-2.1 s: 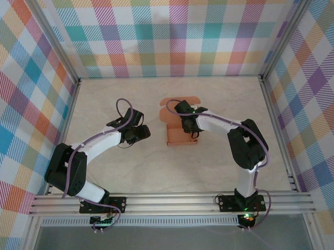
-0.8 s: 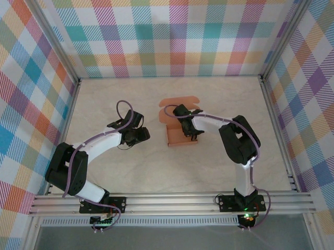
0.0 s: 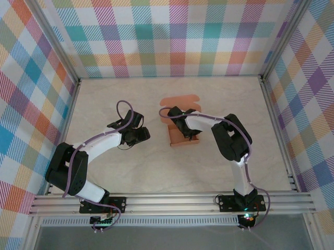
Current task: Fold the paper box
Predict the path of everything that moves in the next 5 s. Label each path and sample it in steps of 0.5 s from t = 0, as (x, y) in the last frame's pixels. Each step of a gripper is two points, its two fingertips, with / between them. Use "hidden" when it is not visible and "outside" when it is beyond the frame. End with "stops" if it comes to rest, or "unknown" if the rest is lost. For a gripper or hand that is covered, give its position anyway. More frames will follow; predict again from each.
robot's left gripper: (136, 139)/(146, 135) (136, 139)/(146, 135) (136, 139)/(146, 136) (136, 141)/(145, 137) (136, 141)/(145, 137) (135, 136)/(147, 132) (141, 115)/(158, 113) (154, 98)/(167, 104) (160, 106)/(167, 110) (161, 109)/(166, 111) (162, 109)/(166, 111)
robot's right gripper: (197, 130)/(197, 130) (194, 130)/(200, 129) (194, 132)/(202, 130) (197, 138)/(200, 137) (198, 139)/(199, 138) (193, 131)/(204, 129) (196, 118)/(208, 115) (196, 111)/(205, 106) (194, 109)/(199, 105) (195, 113)/(197, 111) (198, 115)/(200, 113)

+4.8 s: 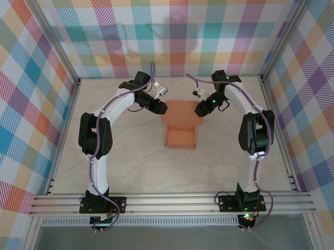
orange paper box: (181, 124) (181, 125) (181, 125) (182, 125) (182, 125) (183, 125) (183, 126) (185, 127) (186, 129) (185, 131) (186, 133)
robot's left gripper: (162, 109)/(166, 111) (162, 109)/(166, 111) (163, 109)/(167, 112) (166, 112)/(167, 113) (167, 111)/(167, 111) (170, 112)/(170, 112) (171, 113)/(171, 113) (175, 117)/(175, 117) (173, 117)/(173, 117) (172, 119)/(172, 119) (172, 124)/(172, 124)
robot's right gripper: (196, 115)/(199, 112) (199, 115)/(200, 115) (200, 115)/(200, 115) (200, 114)/(200, 114) (200, 114)/(200, 114) (202, 114)/(203, 114) (200, 118)/(200, 117) (204, 118)/(204, 118) (201, 120)/(201, 120) (200, 123)/(200, 123) (201, 125)/(201, 125)

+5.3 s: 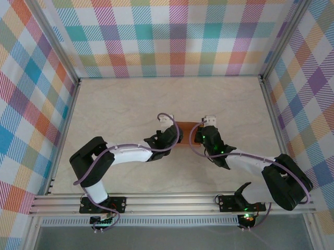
orange paper box: (187, 134) (187, 135) (187, 133) (188, 133) (188, 132) (189, 132) (190, 131) (191, 130) (190, 129) (190, 127) (192, 125)
robot's right gripper: (201, 126)/(201, 126) (201, 129)/(201, 129) (200, 131)/(200, 131) (198, 136)/(203, 136) (201, 134)/(212, 134) (209, 135)/(221, 135) (211, 136)/(222, 136) (206, 132)/(217, 132) (201, 124)/(208, 123) (204, 119)/(204, 119) (204, 114)/(204, 114)

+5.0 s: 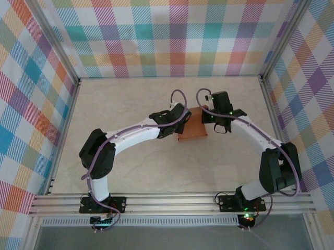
robot's left gripper: (175, 122)/(175, 122) (175, 122)/(175, 122) (176, 123)/(176, 123) (176, 124)/(176, 124) (177, 123)/(177, 123) (176, 123)/(176, 123) (176, 124)/(176, 124) (175, 129)/(175, 129) (176, 129)/(176, 129) (175, 123)/(179, 124) (163, 118)/(179, 119)
robot's right gripper: (204, 114)/(204, 114) (205, 117)/(206, 117) (207, 123)/(207, 123) (207, 125)/(207, 125) (207, 124)/(207, 124) (205, 124)/(205, 124) (206, 126)/(206, 126) (205, 130)/(206, 130) (206, 129)/(206, 129) (205, 123)/(211, 125) (204, 121)/(211, 122)

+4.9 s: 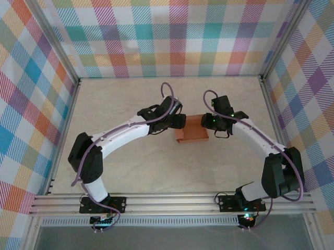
robot's left gripper: (167, 117)/(181, 119) (153, 136)/(166, 135) (160, 140)/(169, 138) (167, 134)/(173, 131) (170, 132)/(175, 129) (171, 131)/(176, 128) (170, 132)/(176, 129) (167, 133)/(173, 131) (172, 130)/(176, 128) (167, 130)/(172, 127) (169, 132)/(173, 129)
robot's right gripper: (204, 122)/(211, 123) (205, 119)/(207, 119) (206, 114)/(207, 115) (205, 114)/(207, 114) (204, 125)/(215, 125) (202, 130)/(209, 130) (205, 129)/(208, 129) (206, 128)/(206, 128) stops

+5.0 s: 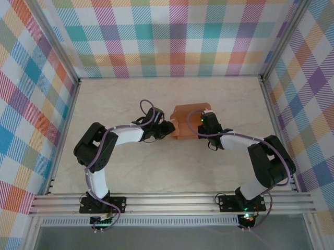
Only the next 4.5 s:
orange paper box: (189, 122) (190, 123) (189, 123) (188, 125) (186, 125) (186, 124) (185, 126) (183, 125) stops
robot's left gripper: (169, 132)/(173, 129) (174, 127)/(177, 126) (173, 131)/(175, 130) (171, 130)/(173, 130) (168, 128)/(170, 128) (168, 127)/(169, 127) (162, 130)/(170, 130) (158, 133)/(171, 131) (146, 126)/(163, 125) (156, 114)/(168, 120)
robot's right gripper: (204, 128)/(204, 128) (203, 128)/(203, 128) (201, 128)/(201, 128) (200, 129)/(200, 128) (196, 131)/(196, 131) (196, 131)/(196, 131) (196, 132)/(196, 132) (193, 132)/(197, 132) (189, 125)/(202, 123) (192, 117)/(201, 113)

